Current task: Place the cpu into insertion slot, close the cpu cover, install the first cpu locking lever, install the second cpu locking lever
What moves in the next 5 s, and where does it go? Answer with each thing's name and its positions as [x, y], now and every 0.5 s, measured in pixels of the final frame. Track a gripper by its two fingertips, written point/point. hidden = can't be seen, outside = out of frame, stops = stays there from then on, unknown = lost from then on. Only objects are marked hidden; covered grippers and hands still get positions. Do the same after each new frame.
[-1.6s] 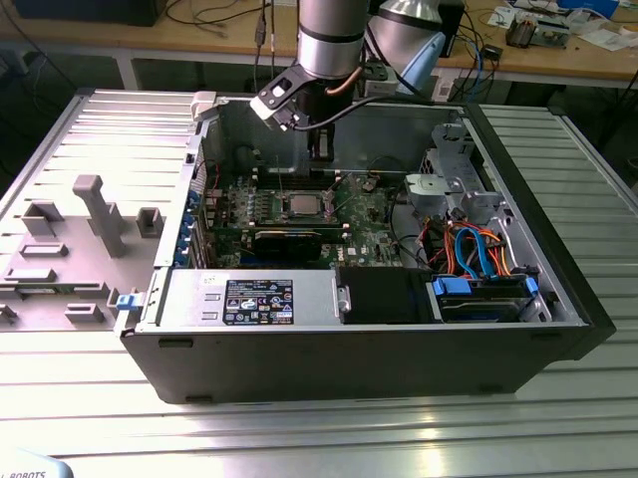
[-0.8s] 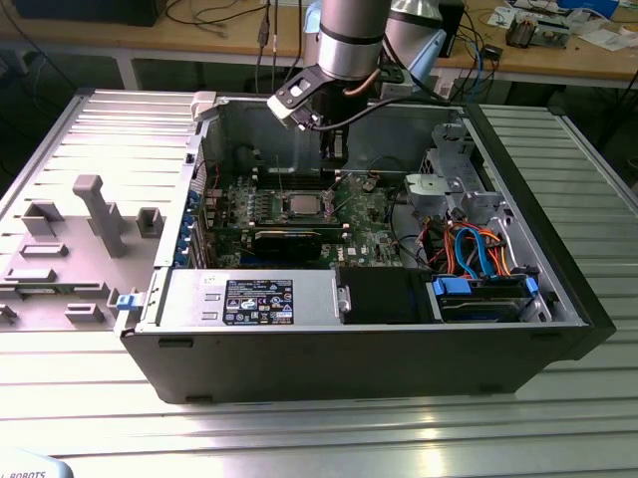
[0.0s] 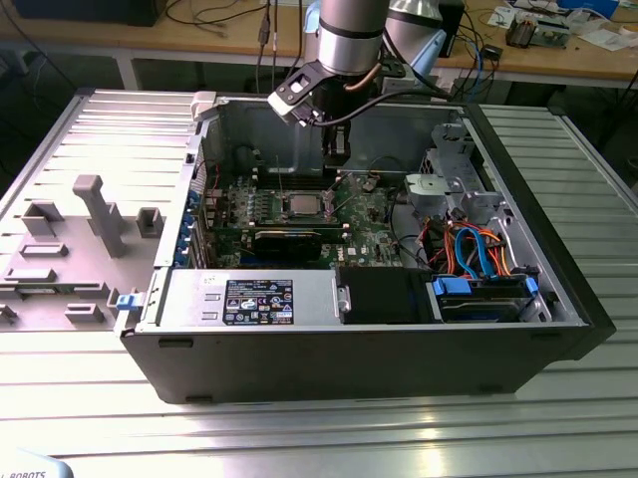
gripper: [328, 176]/[328, 176] [328, 176]/[328, 176] [328, 176]/[328, 176] [329, 176]/[329, 176] [332, 176]/[331, 176] [332, 176]/[332, 176] [334, 176]/[334, 176] [339, 176]/[339, 176] [344, 177]/[344, 176] [348, 177]/[348, 177] [356, 177]/[356, 177]

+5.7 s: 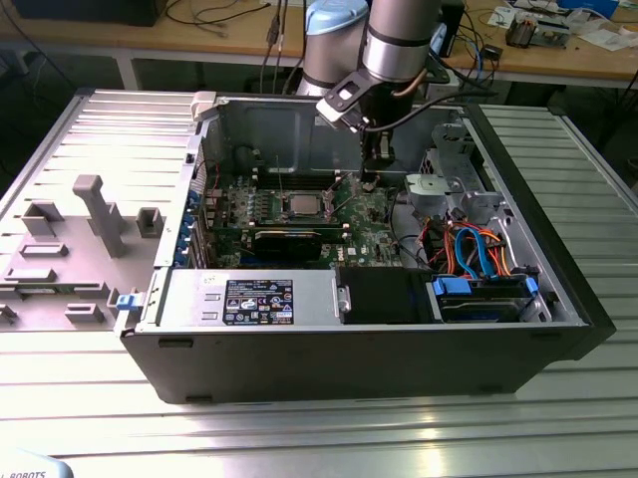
gripper: [367, 179]/[367, 179] [367, 185]/[367, 185] [363, 186]/[363, 186] [363, 186]/[363, 186] [362, 186]/[362, 186] [361, 186]/[361, 186] [360, 186]/[360, 186] [359, 186]/[359, 186] stops

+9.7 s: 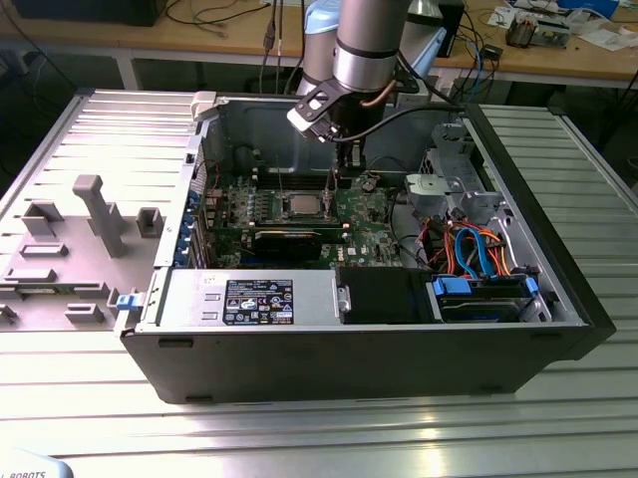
metal CPU socket cover: [331, 188] [330, 188] [329, 187] [328, 187] [323, 191] [318, 194] [313, 198] [308, 202] stops
gripper: [343, 186]/[343, 186] [342, 186]/[342, 186] [341, 186]/[340, 186] [339, 186]/[339, 186] [338, 186]/[337, 186] [336, 186]/[336, 186] [335, 186]/[335, 186] [334, 186]/[334, 186] [334, 186]/[334, 186] [327, 188]/[327, 187] [314, 191]/[314, 191]

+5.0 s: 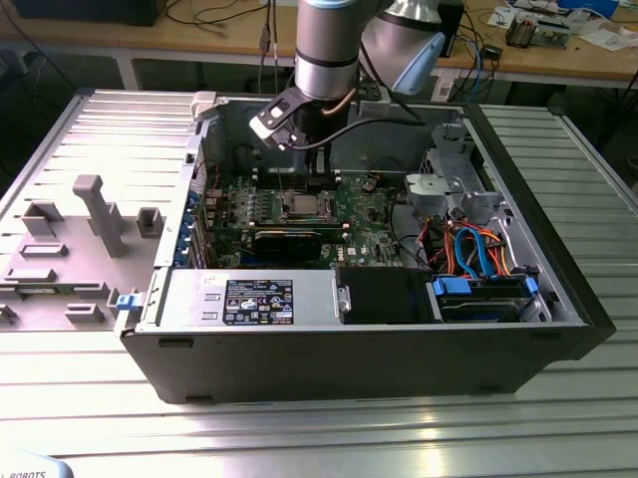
gripper: [314, 191]/[314, 191] [302, 193]/[302, 192] [297, 196]/[297, 196] [292, 202]/[292, 202] [292, 206]/[291, 206] [292, 203]/[292, 203] [294, 203]/[294, 202] [309, 203]/[309, 203] stops

